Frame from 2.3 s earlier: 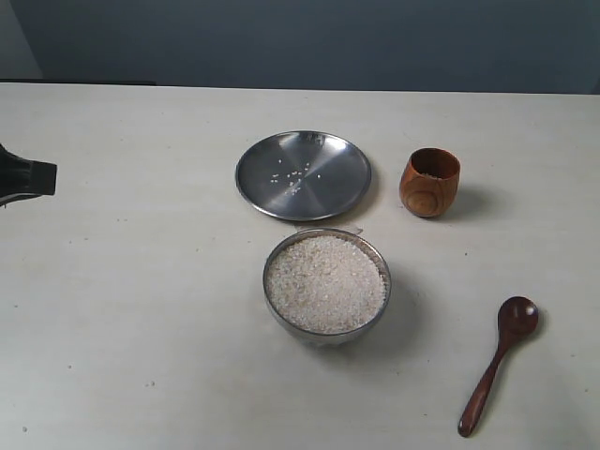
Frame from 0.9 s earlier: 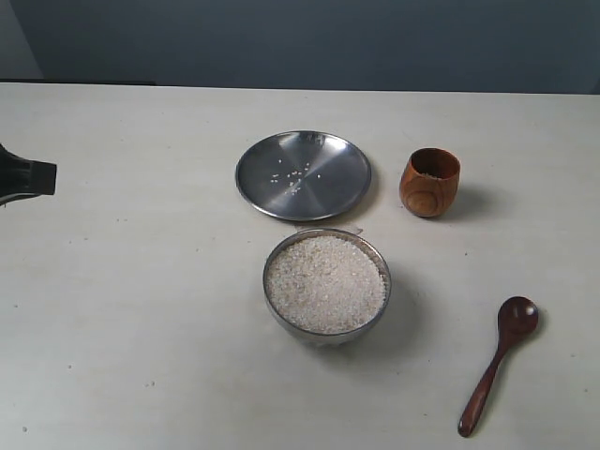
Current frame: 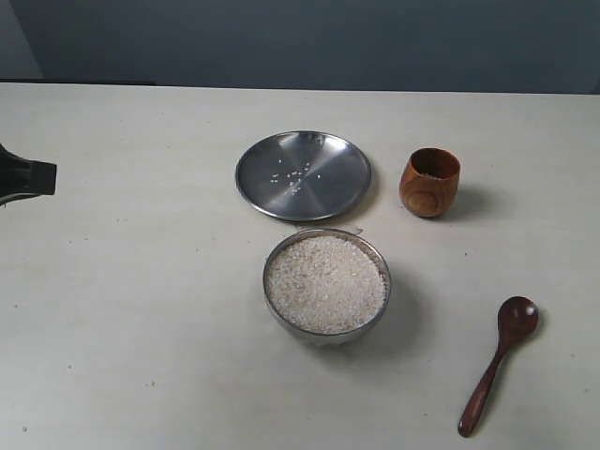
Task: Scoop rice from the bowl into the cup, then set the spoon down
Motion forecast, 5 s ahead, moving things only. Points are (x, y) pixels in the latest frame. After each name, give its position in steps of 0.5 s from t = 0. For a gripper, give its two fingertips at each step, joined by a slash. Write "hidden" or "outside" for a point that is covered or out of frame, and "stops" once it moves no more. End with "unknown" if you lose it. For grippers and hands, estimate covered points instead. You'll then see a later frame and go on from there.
dark red wooden spoon: (500, 361) (500, 361) (500, 361) (500, 361) (501, 361) (530, 365) (531, 365) (529, 360) (511, 324) (502, 291) (478, 293)
robot's right gripper: outside outside (500, 334)/(500, 334) (460, 362)/(461, 362) (471, 391)/(471, 391) (543, 388)/(544, 388) (519, 397)/(556, 395) (513, 418)/(544, 417) (515, 383)/(532, 380) (524, 340)/(536, 331) (483, 340)/(504, 326)

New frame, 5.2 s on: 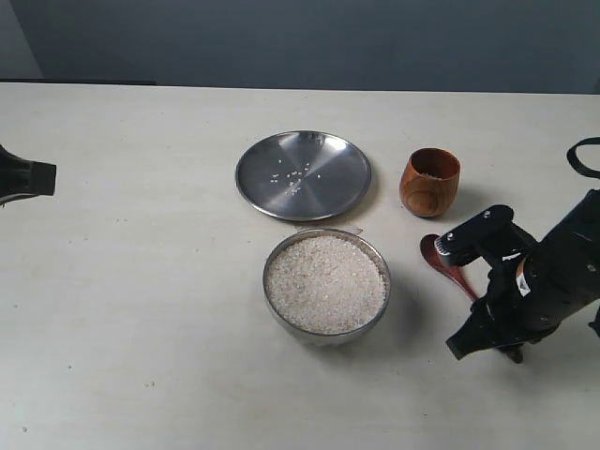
dark red wooden spoon: (468, 293) (468, 293) (468, 293) (468, 293) (468, 293) (475, 287) (494, 252) (458, 203) (397, 247) (367, 277) (361, 285)
robot's right gripper: (480, 338)/(505, 323) (493, 327)/(521, 314) (487, 331)/(515, 320) (483, 342)/(510, 332) (495, 334)/(523, 326) (485, 342)/(500, 337) (507, 289)/(523, 283) (502, 240)/(513, 224) (459, 240)/(459, 219) (431, 251)/(429, 232) (431, 260)/(430, 241)

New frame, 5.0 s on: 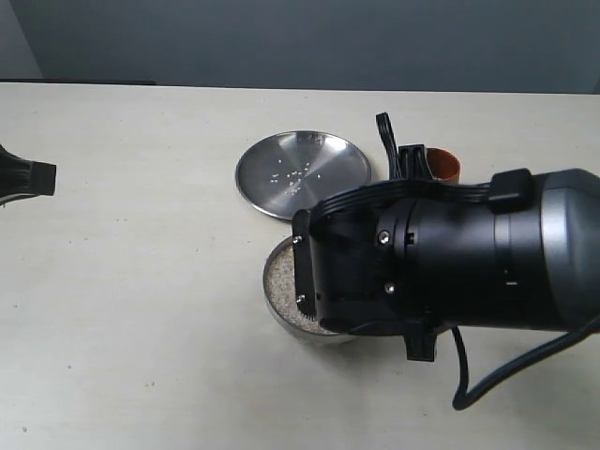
dark red wooden spoon: (361, 285) (356, 292) (354, 295) (352, 298) (349, 304) (350, 306) (357, 299) (361, 301) (364, 310) (375, 282) (399, 244)
robot's right gripper: (431, 260)/(430, 241) (433, 284)/(432, 264) (434, 304)/(433, 284) (424, 325)/(427, 305) (399, 337)/(406, 318) (395, 350)/(405, 332) (402, 345)/(415, 328) (418, 368)/(432, 351) (391, 367)/(407, 354) (384, 323)/(402, 313) (410, 297)/(429, 288)

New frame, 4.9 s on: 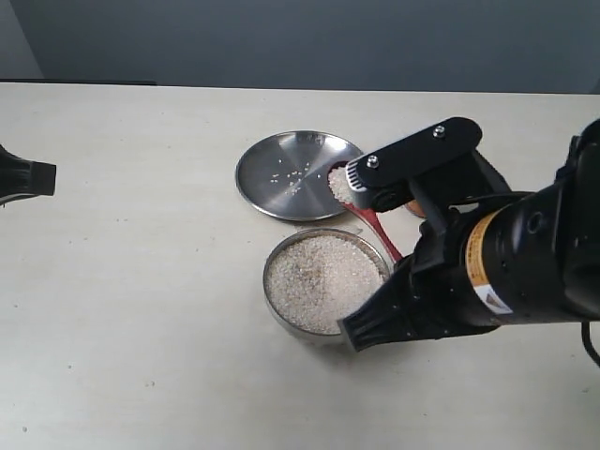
dark red wooden spoon: (391, 249) (435, 220) (484, 177) (478, 151) (488, 164) (494, 166) (498, 164) (500, 162) (498, 160) (493, 158) (471, 153)
robot's right gripper: (402, 297)/(422, 288) (449, 268)/(468, 260) (502, 224)/(520, 218) (489, 185)/(504, 178) (509, 200)/(522, 190) (529, 200)/(539, 187) (534, 196)/(543, 182) (542, 188)/(551, 173) (546, 187)/(554, 172) (546, 183)/(554, 168) (532, 180)/(539, 164)

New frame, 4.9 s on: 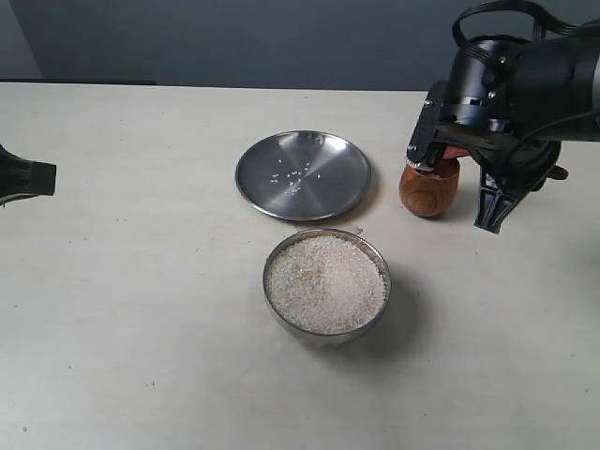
dark red wooden spoon: (489, 157) (399, 133) (325, 121) (304, 164) (295, 175) stops
robot's right gripper: (529, 179)/(535, 164) (470, 181)/(481, 168) (329, 151)/(341, 146) (315, 196)/(327, 191) (301, 182)/(325, 171) (346, 129)/(346, 129) (398, 125)/(398, 125) (456, 195)/(456, 195) (492, 268)/(492, 268) (499, 268)/(499, 268) outside

